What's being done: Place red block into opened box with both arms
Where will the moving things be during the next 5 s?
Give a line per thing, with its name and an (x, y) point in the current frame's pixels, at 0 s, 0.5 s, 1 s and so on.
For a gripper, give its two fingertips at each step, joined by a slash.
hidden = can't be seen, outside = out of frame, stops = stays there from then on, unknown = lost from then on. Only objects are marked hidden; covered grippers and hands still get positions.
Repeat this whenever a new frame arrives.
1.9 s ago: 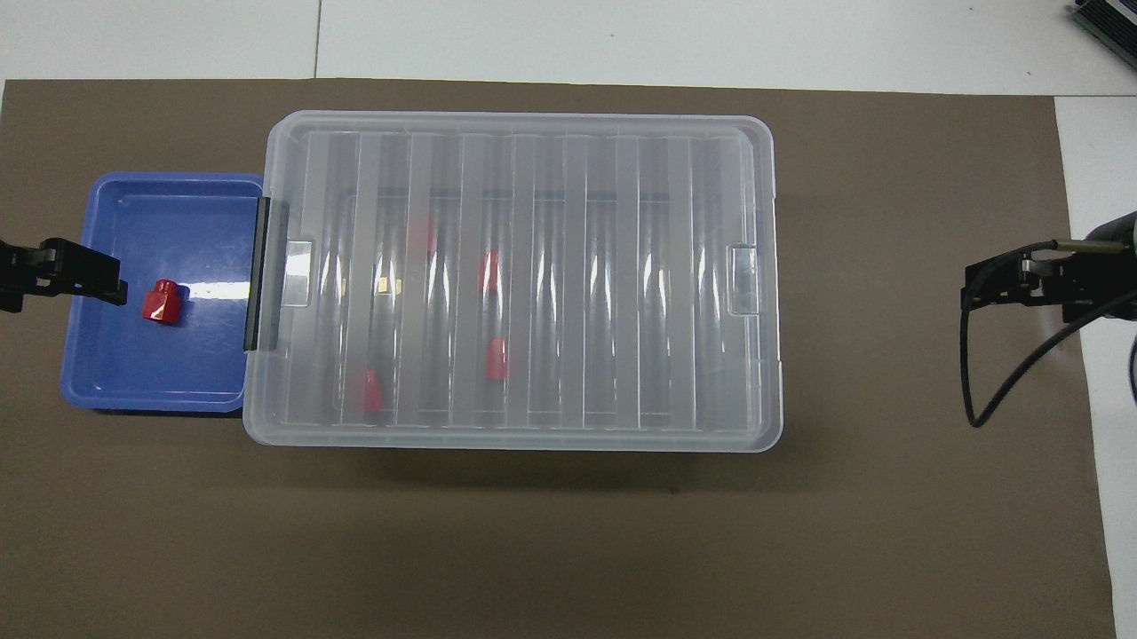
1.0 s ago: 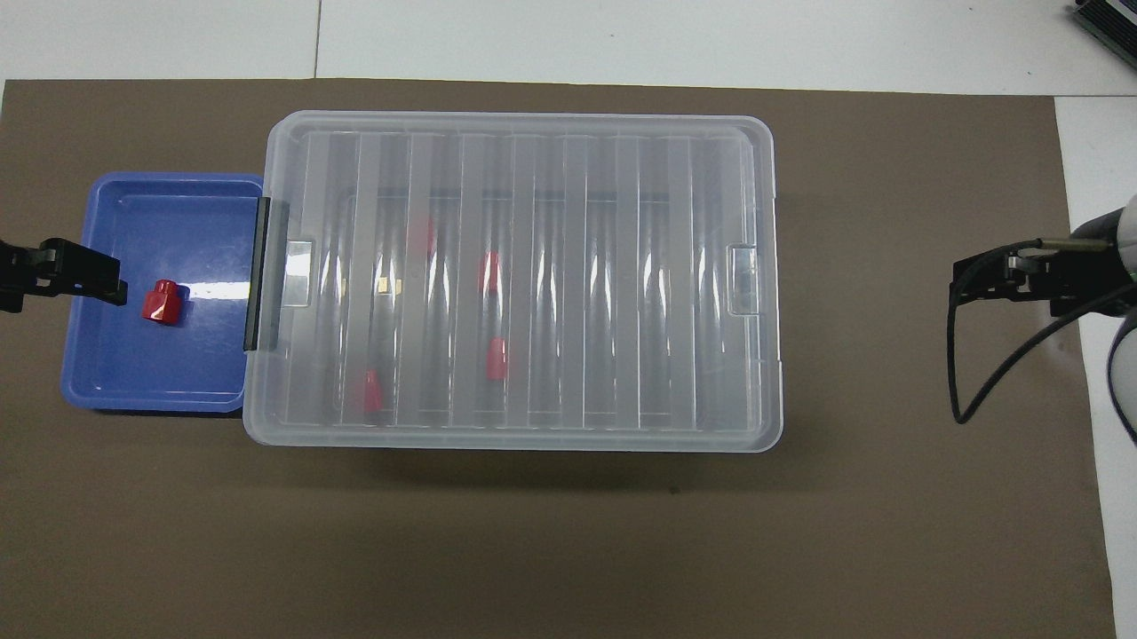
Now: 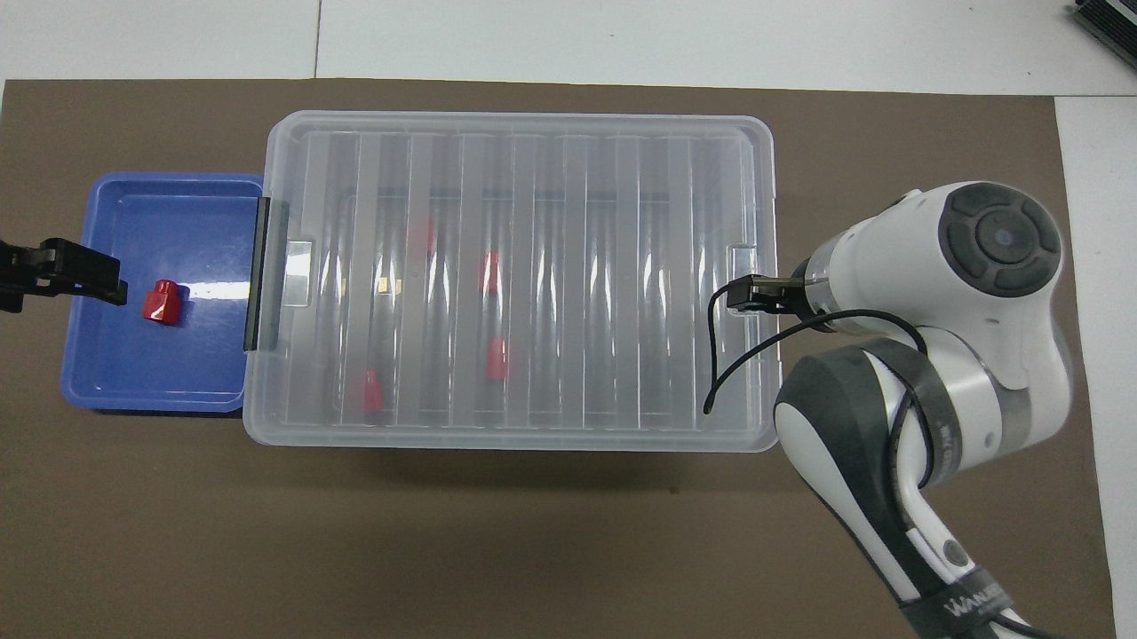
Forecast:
clear plastic lid: (517, 280) (517, 282) (571, 284) (661, 287) (687, 289) stops
robot's left gripper: (114, 292)/(15, 300) (114, 292)/(15, 300) (114, 292)/(15, 300) (114, 292)/(15, 300) (114, 292)/(15, 300) (114, 292)/(15, 300) (114, 292)/(15, 300) (110, 288)/(10, 296) (99, 233)/(5, 235) (157, 279)/(86, 274) (173, 311)/(107, 302)
robot's right gripper: (817, 317)/(743, 311) (831, 321)/(756, 313) (874, 323)/(800, 318) (976, 323)/(903, 328) (997, 321)/(925, 331) (1002, 304)/(927, 313) (1024, 280)/(939, 269) (1033, 273)/(939, 257) (1088, 282)/(990, 261) (1113, 292)/(1012, 277) (1100, 300)/(1000, 287)

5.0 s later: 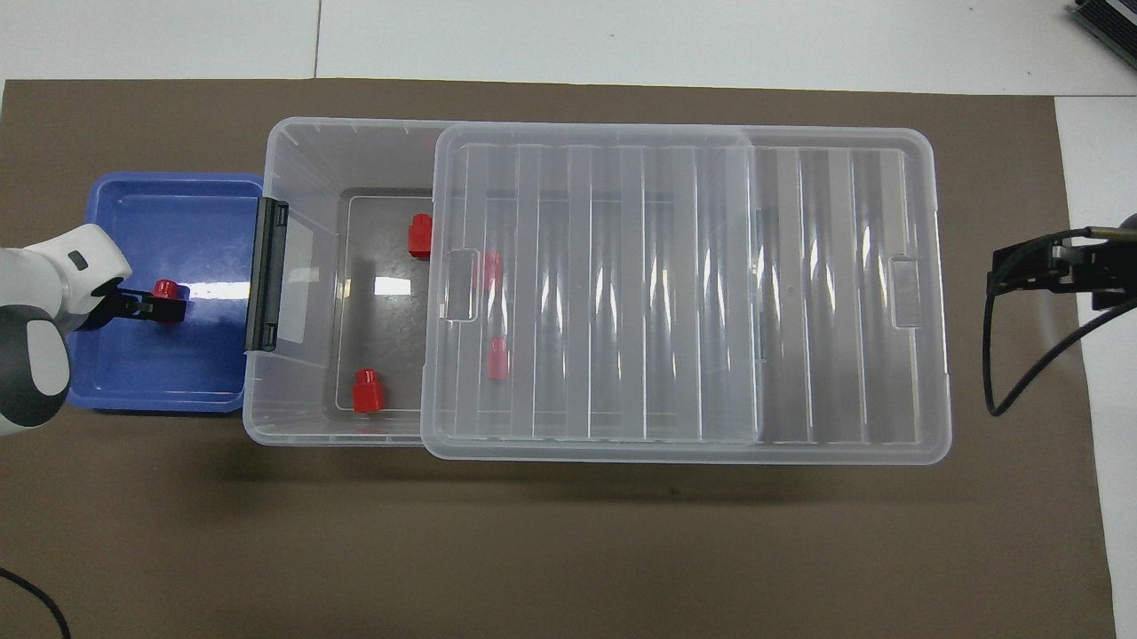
red block: (163, 304) (163, 304) (163, 304) (162, 302) (145, 294) (183, 272) (270, 250) (367, 254) (393, 273) (410, 309) hidden
robot's left gripper: (173, 311)/(108, 302) (173, 308)/(118, 300) (173, 307)/(119, 300) (168, 303)/(136, 298) (164, 299)/(140, 295) (118, 260)/(90, 263) (283, 229)/(261, 247) (398, 252)/(377, 267) (386, 286)/(363, 293) (432, 305)/(410, 309) (425, 303)/(402, 304)
robot's right gripper: (1099, 301)/(999, 288) (1095, 304)/(996, 291) (1096, 305)/(997, 291) (1097, 305)/(997, 292) (1097, 305)/(998, 292) (1097, 305)/(998, 292) (1097, 307)/(998, 293) (1081, 310)/(1004, 298) (1041, 307)/(1038, 306) (1038, 305)/(1037, 305) (1025, 312)/(1024, 312)

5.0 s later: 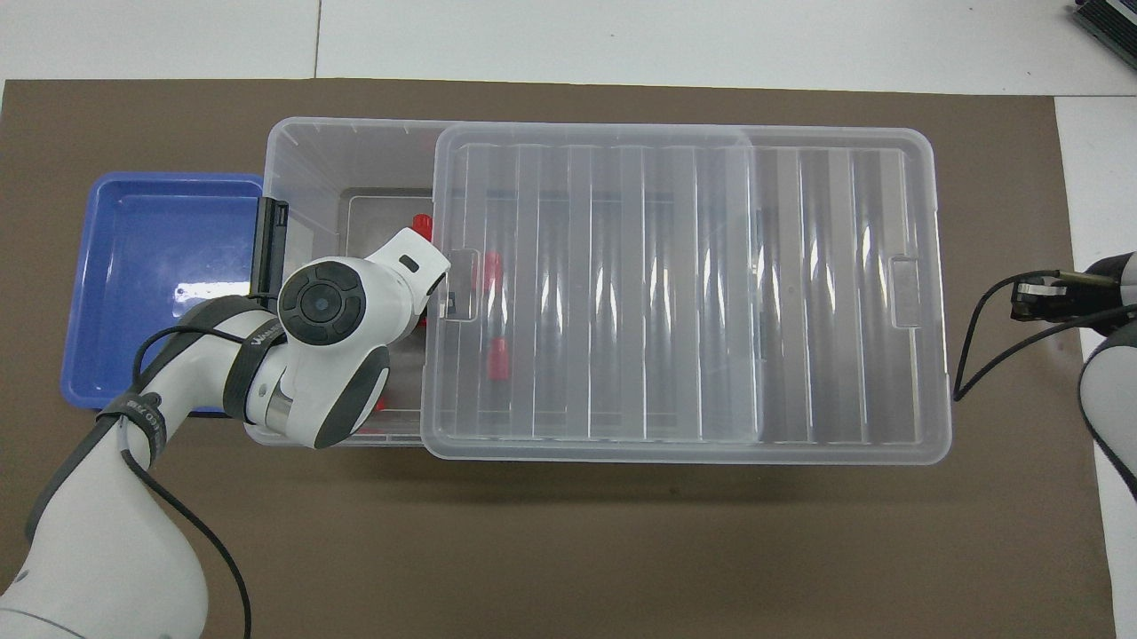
clear plastic lid: (686, 293) (686, 293) (686, 293) (686, 293) (683, 293) (648, 289) (575, 283) (550, 282) (527, 282) (515, 282) (515, 282)
robot's left gripper: (425, 303)/(403, 304) (422, 307)/(380, 311) (350, 297)/(270, 306) (162, 303)/(71, 293) (144, 301)/(60, 290) (119, 277)/(27, 264) (117, 250)/(15, 227) (146, 274)/(44, 246) (168, 279)/(61, 268) (163, 281)/(56, 272) (156, 284)/(49, 276)
robot's right gripper: (1025, 312)/(1024, 312) (1021, 316)/(1021, 315) (1006, 310)/(1005, 310) (989, 301)/(988, 301) (957, 299)/(956, 298) (901, 298)/(900, 298) (838, 306)/(837, 306) (812, 311)/(811, 311) (787, 317)/(786, 317) (807, 307)/(807, 307) (936, 286)/(924, 285)

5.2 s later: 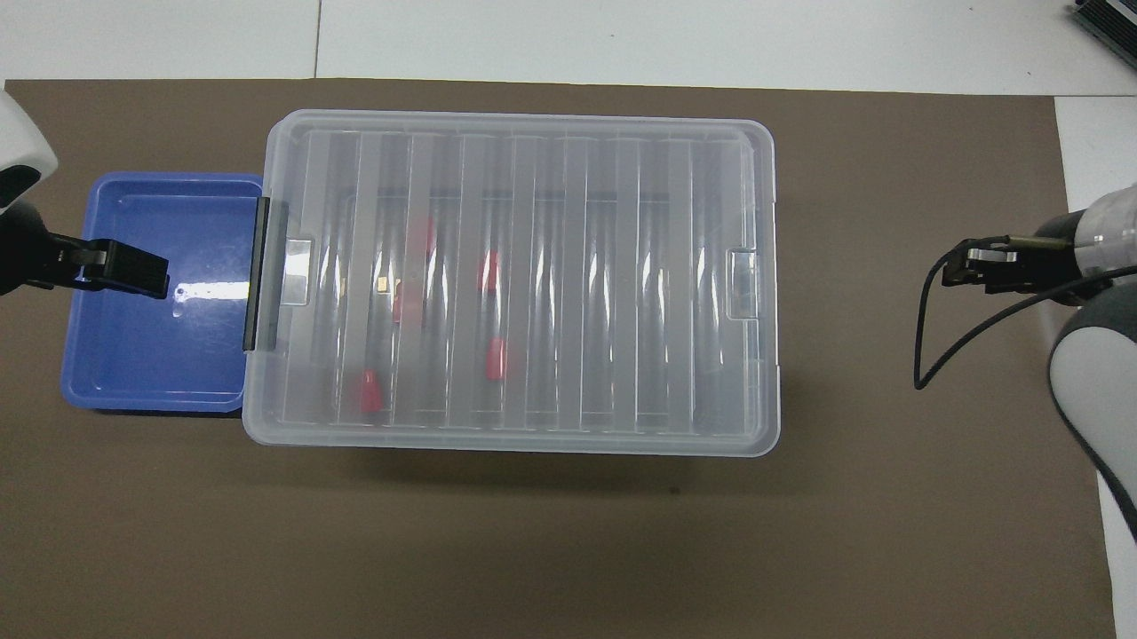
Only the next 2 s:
robot's right gripper: (986, 284)/(951, 279) (1093, 284)/(995, 268) (1050, 310)/(952, 288) (1099, 304)/(998, 290) (1107, 295)/(1005, 282)

